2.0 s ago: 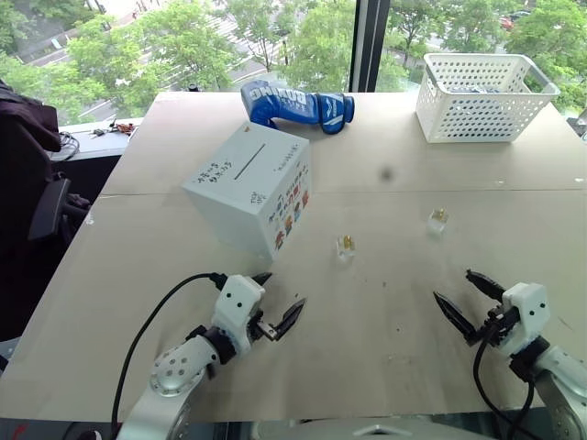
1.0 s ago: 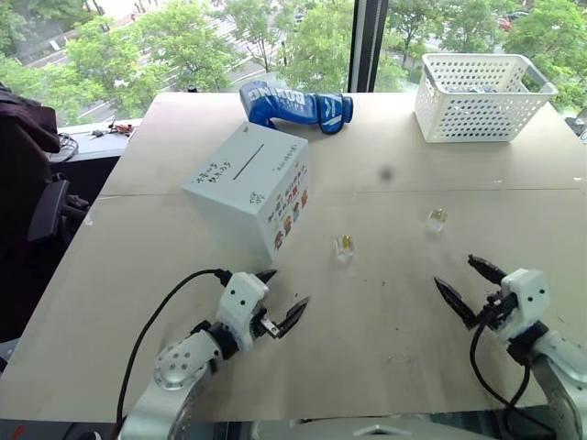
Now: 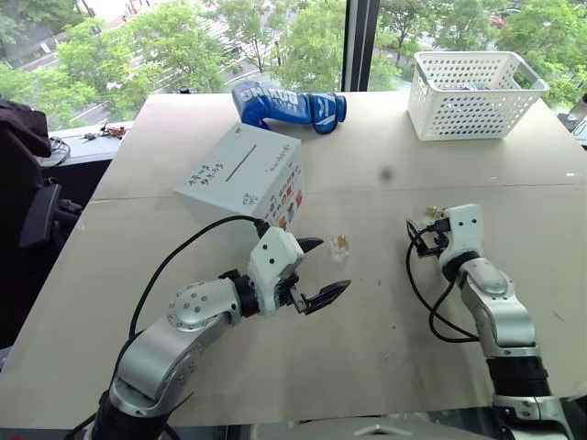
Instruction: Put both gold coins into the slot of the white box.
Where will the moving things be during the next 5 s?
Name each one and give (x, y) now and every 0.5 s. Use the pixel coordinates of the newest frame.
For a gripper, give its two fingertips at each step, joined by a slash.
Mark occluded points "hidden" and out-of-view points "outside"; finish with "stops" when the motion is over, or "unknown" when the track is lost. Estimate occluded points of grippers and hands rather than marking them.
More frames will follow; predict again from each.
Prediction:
gold coin: (435, 213) (432, 212) (432, 212) (432, 212) (422, 210) (397, 205) (373, 200) (363, 208) (359, 218) (354, 214) (360, 211)
left gripper: (324, 240)/(351, 280) (324, 235)/(351, 274) (323, 232)/(351, 272) (322, 232)/(351, 271) (325, 224)/(351, 257) (334, 205)/(351, 225) (342, 186)/(351, 193) (353, 198)/(360, 203) (359, 215)/(367, 223) (354, 211)/(363, 219) (345, 193)/(351, 207)
right gripper: (406, 220)/(444, 211) (420, 211)/(438, 209) (421, 208)/(436, 205) (418, 209)/(437, 203) (413, 207)/(427, 202) (392, 203)/(401, 198) (371, 199)/(376, 194) (362, 210)/(366, 204) (360, 225)/(364, 216) (356, 220)/(360, 212) (355, 211)/(360, 205)

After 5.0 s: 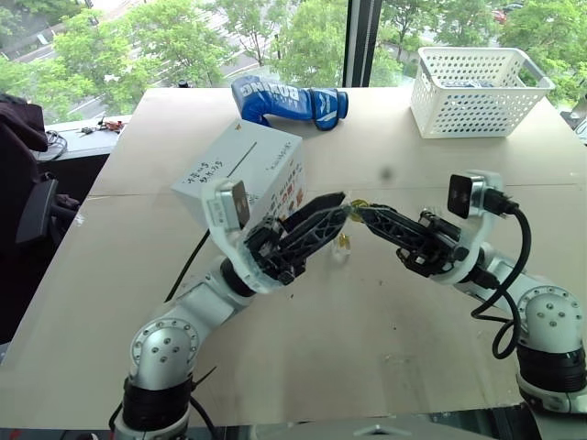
gold coin: (360, 211) (359, 210) (358, 211) (352, 210) (348, 210) (347, 211) (347, 210) (346, 207) (340, 201) (348, 204) (332, 170)
left gripper: (345, 193)/(351, 207) (346, 193)/(352, 203) (349, 194)/(352, 200) (346, 192)/(350, 197) (344, 192)/(347, 197) (341, 193)/(344, 196) (343, 188)/(346, 192) (344, 184)/(346, 188) (338, 181)/(340, 184) (346, 183)/(349, 187) (332, 145)/(335, 149)
right gripper: (355, 211)/(360, 205) (355, 210)/(360, 205) (354, 210)/(359, 205) (347, 208)/(353, 203) (344, 209)/(350, 203) (341, 209)/(348, 203) (342, 208)/(349, 202) (343, 209)/(349, 201) (340, 217)/(349, 196) (343, 221)/(352, 204) (371, 222)/(375, 202)

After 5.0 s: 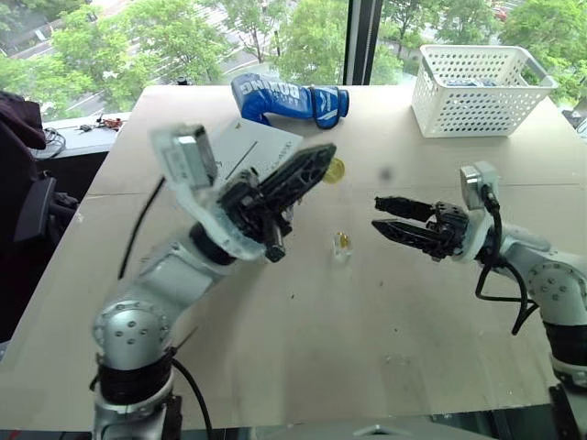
gold coin: (332, 170) (242, 112) (229, 119) (228, 135) (242, 152) hidden hidden hidden hidden hidden hidden
left gripper: (332, 145)/(335, 149) (242, 89)/(246, 93) (228, 99)/(232, 103) (229, 117)/(233, 120) (244, 136)/(248, 138) (251, 140)/(255, 143) (259, 171)/(269, 184) (269, 220)/(290, 250) (296, 228)/(326, 251) (323, 225)/(353, 248) (338, 226)/(370, 246)
right gripper: (371, 222)/(375, 202) (351, 201)/(354, 163) (348, 178)/(360, 148) (366, 189)/(377, 160) (360, 195)/(369, 165) (360, 198)/(368, 167) (355, 212)/(365, 183) (347, 235)/(360, 209) (371, 248)/(386, 224) (417, 266)/(428, 239) (429, 265)/(437, 235)

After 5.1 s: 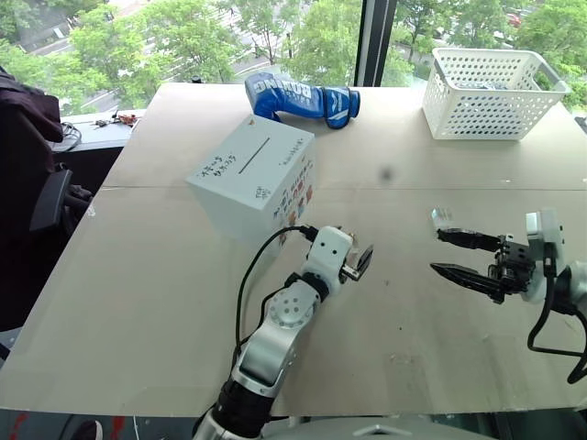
gold coin: (349, 240) hidden hidden hidden hidden hidden hidden (353, 219) (349, 224) hidden (241, 146)
left gripper: (340, 226)/(373, 245) (340, 225)/(372, 240) (341, 226)/(371, 237) (346, 229)/(365, 237) (347, 230)/(363, 237) (351, 232)/(355, 233) (352, 228)/(356, 230) (353, 215)/(357, 218) (328, 202)/(332, 204) (275, 163)/(279, 166) (236, 138)/(240, 141)
right gripper: (430, 264)/(437, 234) (432, 261)/(439, 231) (432, 259)/(439, 228) (432, 258)/(439, 227) (432, 257)/(439, 228) (432, 258)/(439, 228) (432, 258)/(439, 228) (432, 259)/(438, 228) (423, 253)/(429, 223) (406, 242)/(411, 212) (389, 211)/(397, 178)

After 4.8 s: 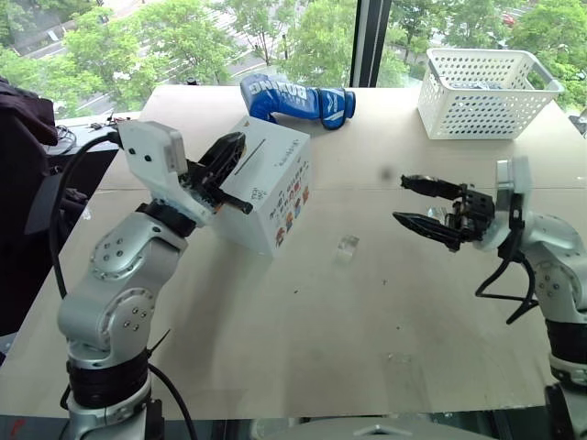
white box with slot: (252, 184) (252, 184) (261, 180) (270, 175) stops
left gripper: (240, 133)/(245, 136) (229, 146)/(234, 148) (245, 142)/(250, 144) (263, 137)/(268, 140) (268, 135)/(272, 137) (269, 133)/(273, 135) (271, 131)/(276, 133) (265, 130)/(269, 132) (266, 133)/(271, 134) (264, 134)/(276, 137) (253, 128)/(303, 140)
right gripper: (393, 214)/(401, 181) (382, 208)/(391, 173) (385, 206)/(394, 172) (388, 203)/(398, 170) (390, 201)/(400, 168) stops

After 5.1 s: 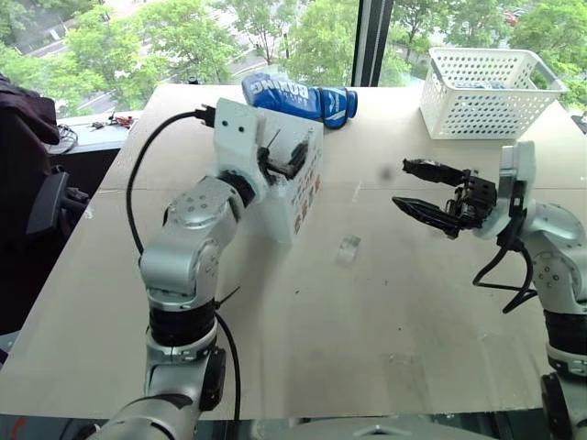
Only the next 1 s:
left gripper: (251, 127)/(308, 141) (260, 236)/(299, 268) (278, 273)/(309, 304)
right gripper: (392, 198)/(403, 165) (415, 260)/(424, 232) (437, 286)/(454, 262)

